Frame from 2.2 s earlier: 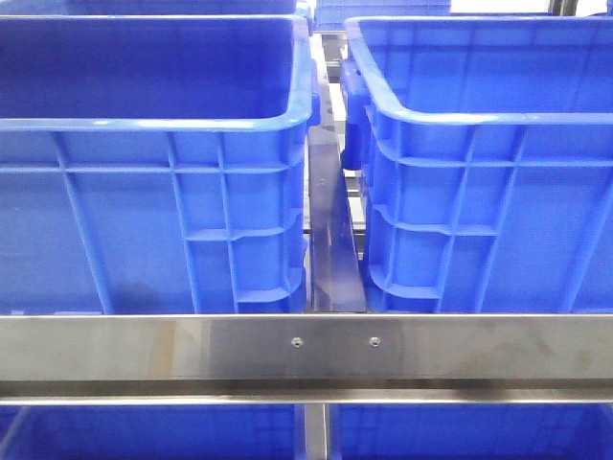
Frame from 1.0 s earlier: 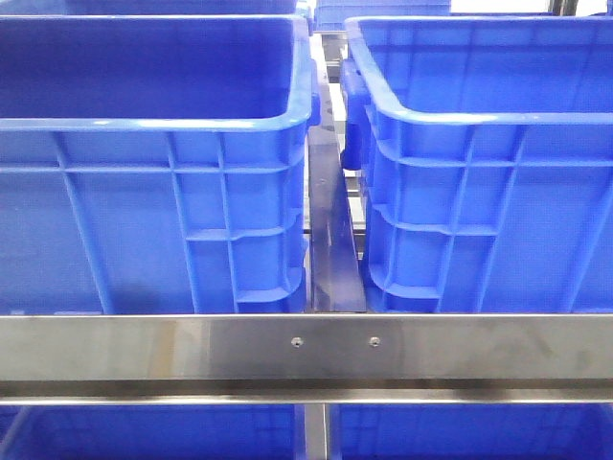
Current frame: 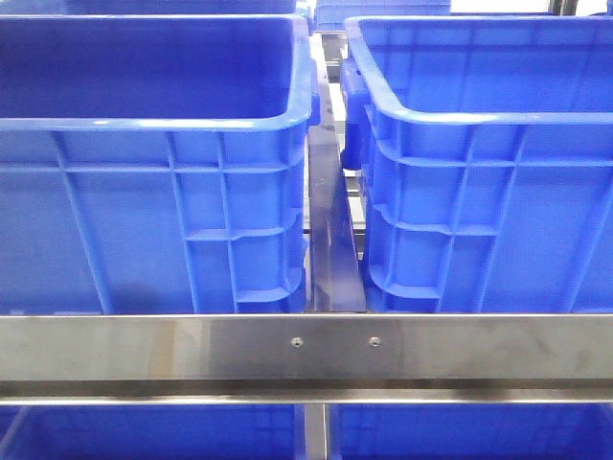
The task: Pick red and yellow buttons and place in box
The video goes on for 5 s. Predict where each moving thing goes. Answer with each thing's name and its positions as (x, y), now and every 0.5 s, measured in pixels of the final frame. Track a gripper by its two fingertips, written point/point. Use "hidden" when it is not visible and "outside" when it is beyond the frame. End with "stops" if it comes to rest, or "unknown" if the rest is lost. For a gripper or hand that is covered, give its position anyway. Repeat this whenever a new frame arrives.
left gripper: outside outside outside (77, 123)/(147, 121) (96, 186)/(157, 182) (111, 201)/(149, 197) (119, 170)/(146, 166) (137, 31)/(167, 21) outside outside outside

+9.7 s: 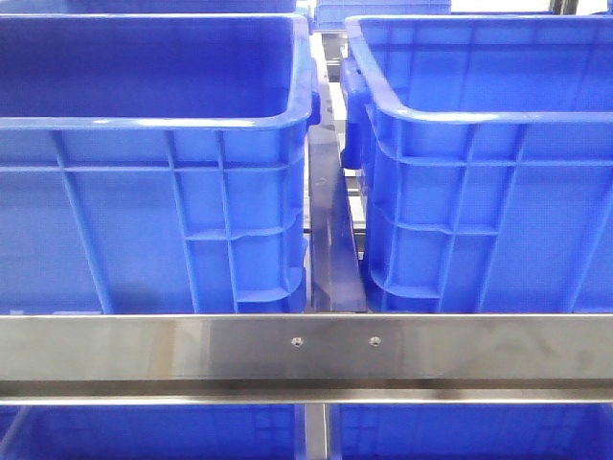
red mushroom push button: hidden hidden hidden hidden hidden (546, 45) (512, 105) hidden hidden hidden (504, 121)
right gripper: outside outside outside outside outside (540, 33)/(563, 38) (500, 98)/(523, 102) (491, 136)/(517, 139) (482, 117)/(524, 122) (477, 105)/(529, 111) outside

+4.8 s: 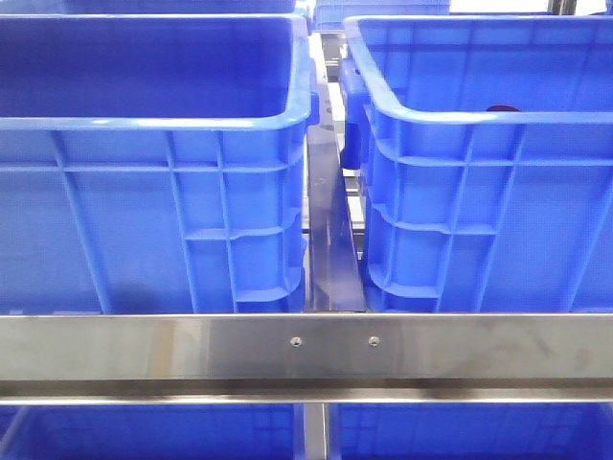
left gripper: outside outside outside outside outside outside (0, 100)/(53, 96) (3, 158)/(60, 154) (8, 201)/(62, 197) (19, 191)/(48, 187) (13, 174)/(42, 171)

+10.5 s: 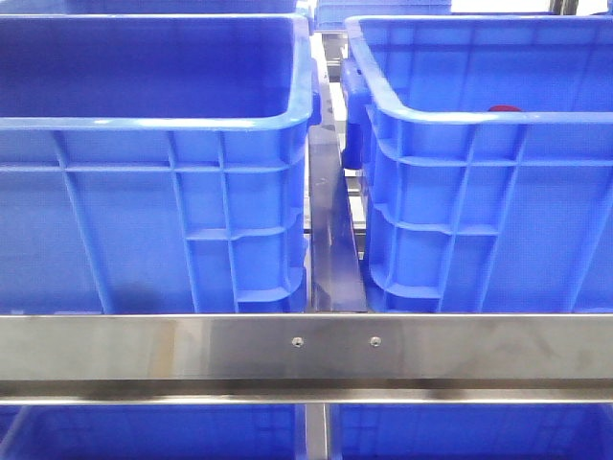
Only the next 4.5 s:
right gripper: outside outside outside (585, 99)/(610, 103) (573, 123)/(603, 126) outside outside outside outside outside

